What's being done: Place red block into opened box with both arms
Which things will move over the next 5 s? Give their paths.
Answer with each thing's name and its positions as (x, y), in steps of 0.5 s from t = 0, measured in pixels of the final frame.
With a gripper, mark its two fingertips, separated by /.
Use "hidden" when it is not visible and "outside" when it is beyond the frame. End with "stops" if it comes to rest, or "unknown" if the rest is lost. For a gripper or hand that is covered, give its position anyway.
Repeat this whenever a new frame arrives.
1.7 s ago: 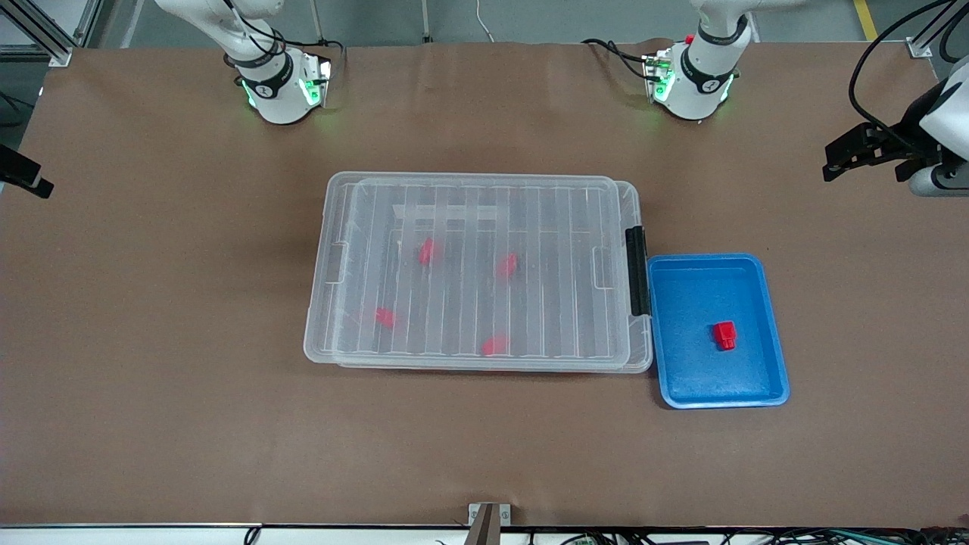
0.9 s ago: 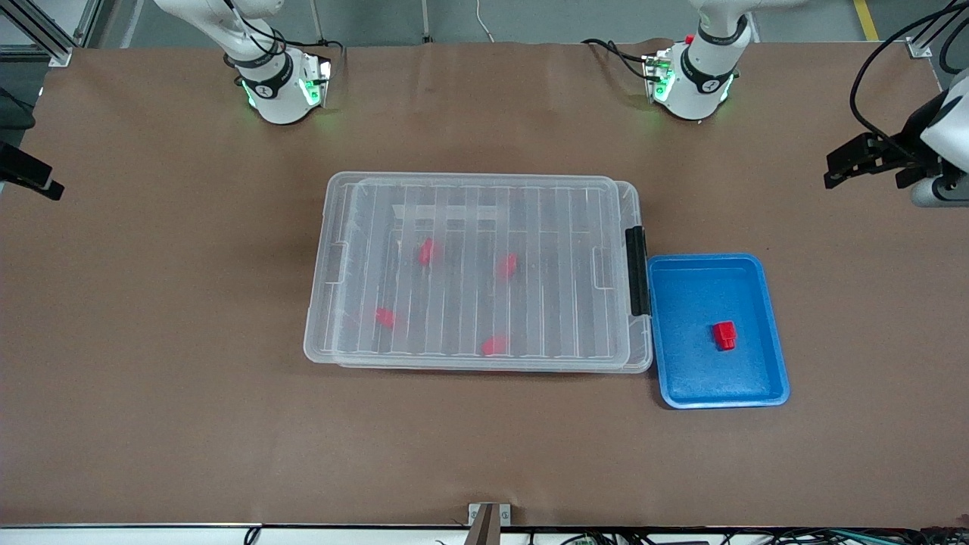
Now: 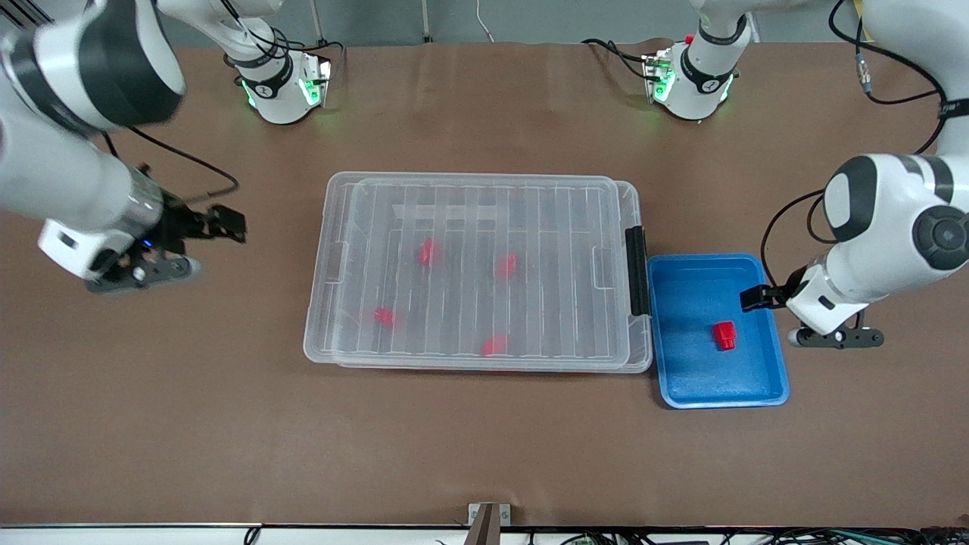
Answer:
red block: (725, 335) (725, 335) (725, 335) (726, 335) (731, 337) (743, 341) (736, 331) (690, 311) hidden hidden hidden
clear plastic lid: (469, 271) (469, 271) (469, 271) (464, 271) (446, 270) (407, 269) (377, 269) (368, 269) stops
robot's left gripper: (746, 308)/(794, 308) (733, 331)/(774, 325) (713, 338)/(749, 331) (715, 336)/(732, 333) (719, 337)/(733, 334) (726, 342)/(740, 339) (734, 330)/(751, 328) (670, 304)/(688, 305) (612, 284)/(630, 284) (577, 274)/(593, 274) (562, 273)/(577, 273)
robot's right gripper: (185, 248)/(241, 237) (268, 289)/(314, 279) (286, 295)/(330, 284) (279, 298)/(323, 287) (263, 298)/(307, 287) (220, 300)/(265, 287) (187, 302)/(231, 287) (173, 303)/(219, 288) (109, 281)/(166, 283) (25, 204)/(84, 216) outside/(31, 183)

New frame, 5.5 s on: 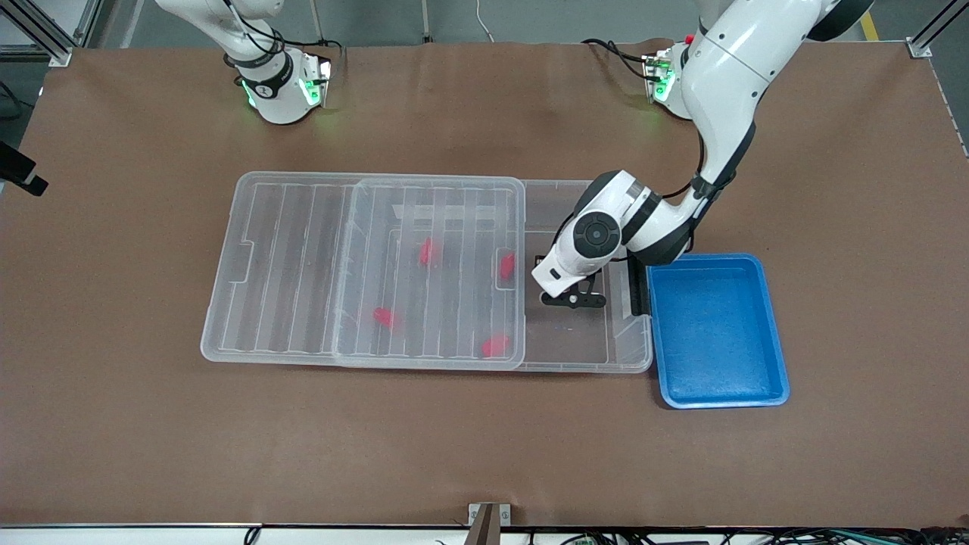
clear plastic lid: (368, 269) (368, 269) (368, 269) (368, 269) (369, 269) (369, 269) (386, 269) (407, 269) (431, 270) (457, 271) (463, 272)
robot's left gripper: (553, 270)/(568, 271) (547, 274)/(576, 275) (554, 275)/(598, 276) (620, 268)/(676, 263) (721, 258)/(786, 251) (787, 210)/(854, 206) (815, 184)/(883, 183) (828, 175)/(897, 173) (828, 172)/(897, 170) (822, 168)/(890, 166) (820, 161)/(887, 159)
robot's right gripper: outside/(42, 190) outside/(42, 190) outside/(51, 194) (103, 252)/(121, 252) (187, 264)/(188, 264) (217, 262)/(217, 262) (231, 262)/(232, 262) (257, 261)/(258, 261) (285, 265)/(285, 265) (307, 267)/(307, 267) (311, 269)/(312, 269)

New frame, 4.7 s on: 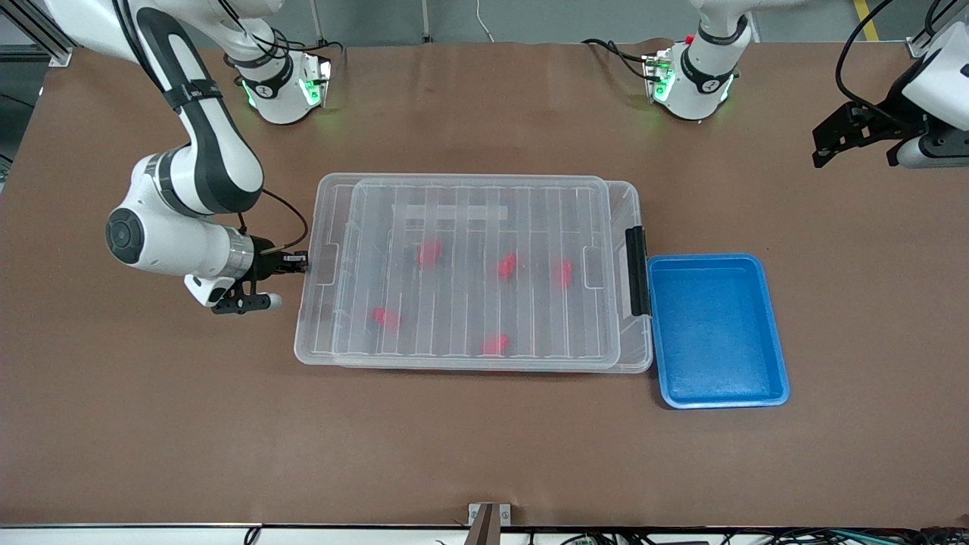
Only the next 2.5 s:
robot's right gripper: (309, 268)/(310, 268) (313, 269)/(314, 269) (291, 269)/(306, 266) (153, 260)/(202, 258) (24, 188)/(86, 199) outside/(50, 176)

